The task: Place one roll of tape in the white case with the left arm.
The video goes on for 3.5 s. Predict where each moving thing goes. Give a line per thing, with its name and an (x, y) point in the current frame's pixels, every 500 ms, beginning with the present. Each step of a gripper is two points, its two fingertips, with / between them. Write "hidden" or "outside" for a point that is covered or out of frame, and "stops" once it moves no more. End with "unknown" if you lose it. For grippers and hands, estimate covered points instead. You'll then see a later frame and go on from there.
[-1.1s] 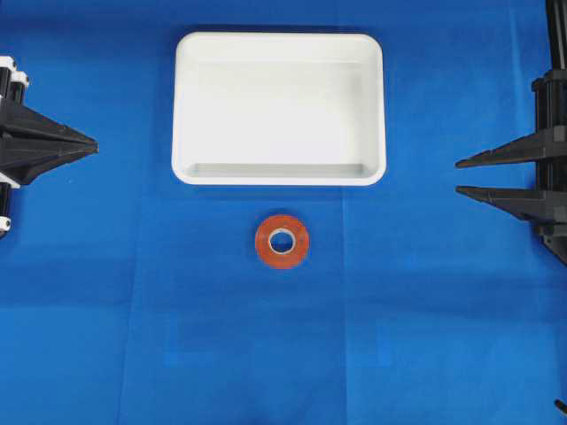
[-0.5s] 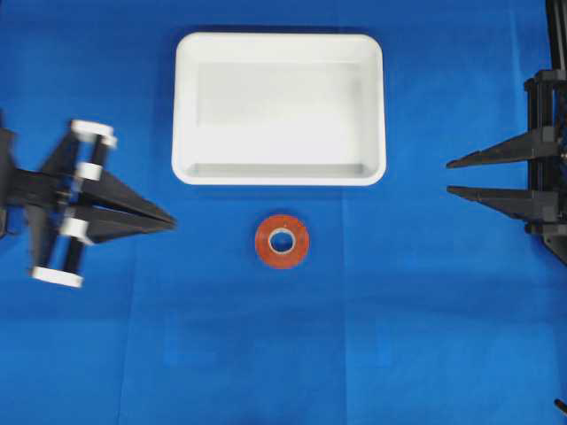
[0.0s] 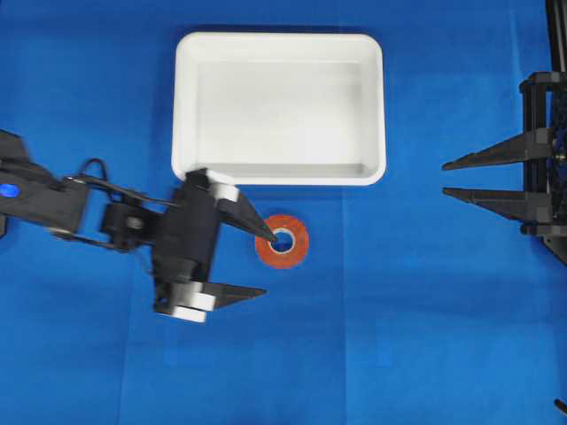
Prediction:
orange tape roll: (282, 241) (282, 241) (282, 241) (281, 243) (277, 166) (277, 112) stops
robot's left gripper: (274, 236)/(261, 296) (285, 244)/(277, 298) (283, 238)/(279, 287) (281, 252)/(279, 271) (293, 148)/(293, 168) (281, 122)/(283, 140) (282, 102)/(286, 142) (255, 125)/(255, 173)
robot's right gripper: (452, 161)/(452, 161) (443, 166)/(443, 166) (442, 167)/(442, 166) (440, 168)/(440, 168) (437, 170)/(437, 169) stops

